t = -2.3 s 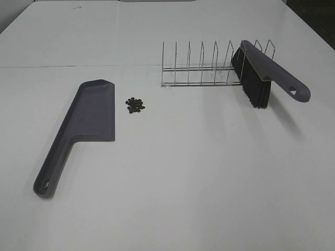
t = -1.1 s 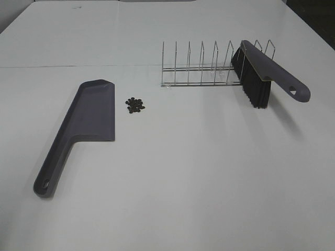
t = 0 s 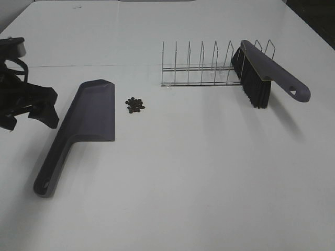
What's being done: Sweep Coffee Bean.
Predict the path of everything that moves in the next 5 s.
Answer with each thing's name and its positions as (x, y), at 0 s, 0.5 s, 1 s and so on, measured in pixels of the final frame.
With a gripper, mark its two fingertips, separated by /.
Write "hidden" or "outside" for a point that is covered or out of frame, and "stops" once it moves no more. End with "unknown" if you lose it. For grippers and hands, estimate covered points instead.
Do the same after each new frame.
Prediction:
dark grey dustpan: (82, 128) (82, 128) (82, 128) (79, 121) (74, 108) (72, 102) (72, 104) (72, 105) (72, 109) stops
left gripper: (12, 130)/(55, 128) (21, 144)/(60, 143) (30, 158)/(65, 159) (36, 157)/(64, 157) (41, 144)/(59, 144) (37, 137)/(57, 138) (36, 138)/(56, 139) stops
right gripper: outside outside outside outside outside outside outside outside (256, 20)/(292, 21) (253, 36)/(284, 35) (250, 56)/(274, 54)

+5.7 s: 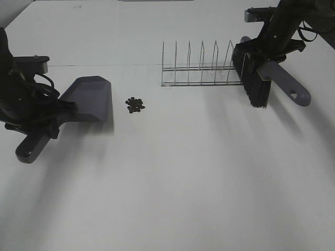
dark grey dustpan: (73, 111) (73, 112) (70, 116) (76, 132) (80, 132) (90, 128) (95, 127) stops
grey brush with black bristles: (266, 74) (283, 34) (293, 17) (278, 64) (246, 100) (210, 104) (163, 112) (136, 102) (176, 75) (245, 56) (286, 66)
pile of coffee beans: (135, 105) (135, 105) (135, 105) (135, 105) (135, 105) (135, 105) hidden (92, 120) stops
left gripper: (35, 136)/(55, 138) (34, 136)/(55, 138) (32, 141)/(52, 144) (40, 167)/(59, 169) (45, 167)/(64, 168) (55, 161)/(74, 163) (59, 159)/(78, 161) stops
right gripper: (251, 73)/(267, 71) (268, 33)/(286, 30) (275, 14)/(295, 10) (256, 63)/(277, 60) (226, 101)/(244, 98) (192, 105)/(209, 102) (142, 113)/(160, 110) (115, 103)/(134, 100) (156, 76)/(175, 72) (224, 55)/(244, 53) (268, 67)/(288, 64)

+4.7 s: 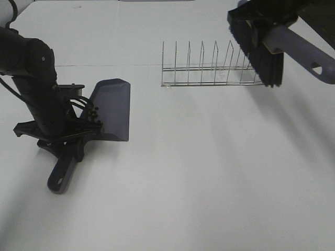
dark grey dustpan: (96, 127) (96, 127) (96, 127) (96, 127) (96, 127) (96, 127) (100, 126) (107, 125) (109, 126) stops
grey brush with black bristles: (277, 48) (292, 81) (283, 89) (277, 82) (270, 79) (267, 75) (263, 74) stops
pile of coffee beans: (92, 120) (92, 120) (92, 120) (92, 120) (92, 120) (92, 120) (95, 120) (102, 121) (103, 123) stops
left gripper: (60, 159)/(80, 161) (60, 159)/(80, 161) (60, 159)/(80, 161) (60, 159)/(80, 161) (60, 159)/(80, 161) (60, 159)/(80, 161) (65, 158)/(84, 160) (66, 150)/(88, 152) (50, 128)/(82, 131) (34, 106)/(75, 110) outside
right gripper: (255, 46)/(276, 43) (276, 84)/(296, 80) (267, 91)/(285, 88) (260, 81)/(277, 78) (254, 79)/(271, 76) (252, 72)/(272, 70) (248, 62)/(278, 60) (248, 48)/(284, 46) (249, 40)/(286, 39) (249, 32)/(289, 32) (270, 24)/(315, 24)

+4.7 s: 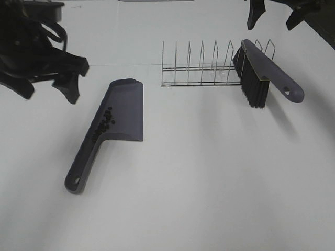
right gripper: (250, 29)/(289, 30) (282, 27)/(326, 27) (328, 111)/(334, 111) outside outside outside outside outside outside outside outside

